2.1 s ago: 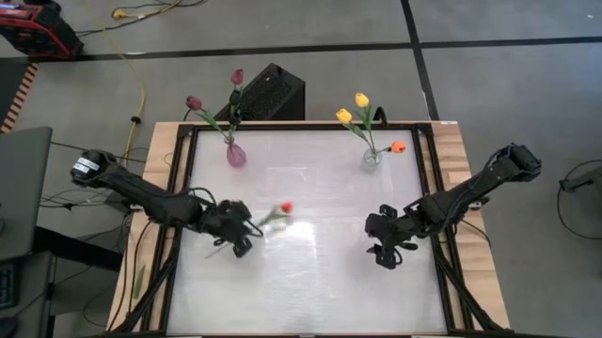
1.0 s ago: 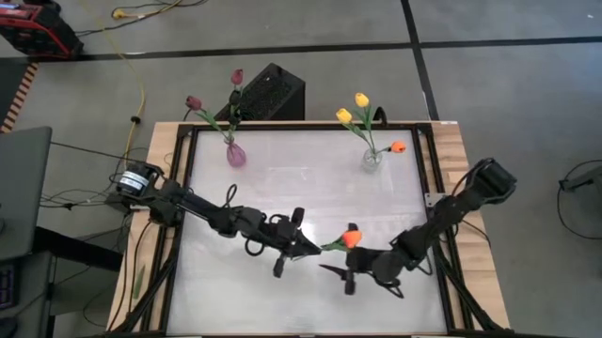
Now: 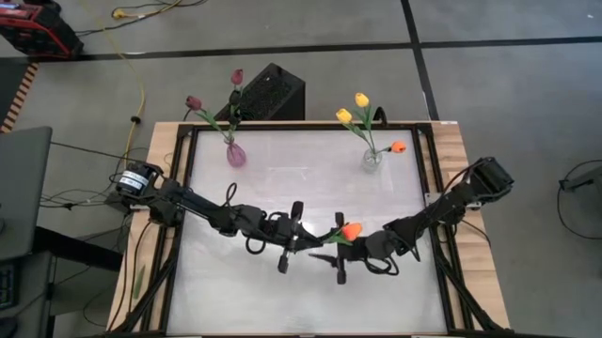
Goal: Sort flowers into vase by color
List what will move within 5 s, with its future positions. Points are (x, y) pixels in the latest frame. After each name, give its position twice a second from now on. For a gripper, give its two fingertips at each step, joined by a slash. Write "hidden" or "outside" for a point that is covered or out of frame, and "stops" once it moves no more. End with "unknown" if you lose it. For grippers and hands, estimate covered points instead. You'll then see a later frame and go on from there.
orange tulip with green leaves: (330, 239) (339, 228) (385, 184) (407, 156) (407, 131) (405, 118) (404, 115) (398, 117) (395, 119) (391, 127) (392, 128)
robot's left gripper: (323, 244)/(323, 244) (315, 224)/(315, 229) (300, 234)/(299, 242) (300, 235)/(299, 243) (302, 237)/(301, 244) (301, 242)/(300, 250) stops
robot's right gripper: (308, 254)/(308, 241) (319, 233)/(320, 233) (366, 191)/(366, 190) (396, 160)/(396, 160) (400, 139)/(400, 139) (381, 124)/(381, 124) (385, 127)/(385, 127) (381, 130)/(381, 130) (379, 132)/(380, 131) (379, 137)/(382, 135) (380, 151)/(390, 144)

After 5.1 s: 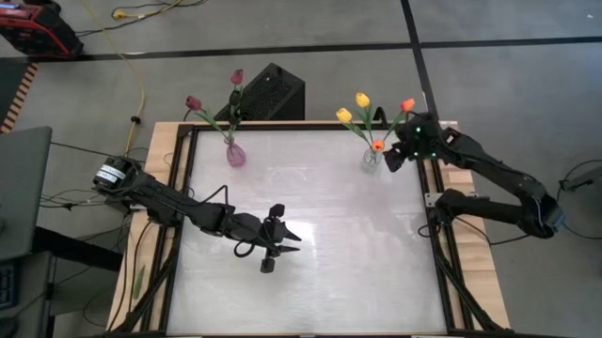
robot's left gripper: (301, 241)/(300, 249) (296, 237)/(295, 244) (290, 233)/(289, 241) (291, 232)/(290, 240) (289, 220)/(288, 224) (269, 196)/(269, 197) (253, 198)/(253, 199) (245, 193)/(245, 194) (244, 196)/(244, 196) (241, 197)/(241, 197) (237, 198)/(237, 199)
robot's right gripper: (382, 153)/(392, 146) (396, 180)/(406, 172) (378, 205)/(383, 195) (363, 228)/(363, 224) (354, 219)/(354, 219) (362, 195)/(362, 194) (369, 189)/(370, 188) (374, 188)/(374, 187) (376, 181)/(376, 181) (379, 183)/(379, 183) (382, 184)/(382, 183)

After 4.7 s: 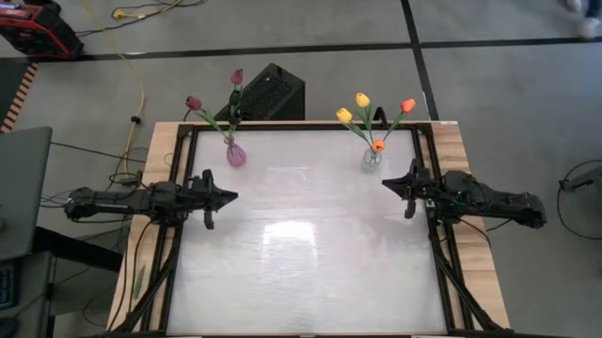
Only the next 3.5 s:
robot's right gripper: (382, 182)/(382, 182) (382, 180)/(382, 180) (376, 192)/(376, 191) stops

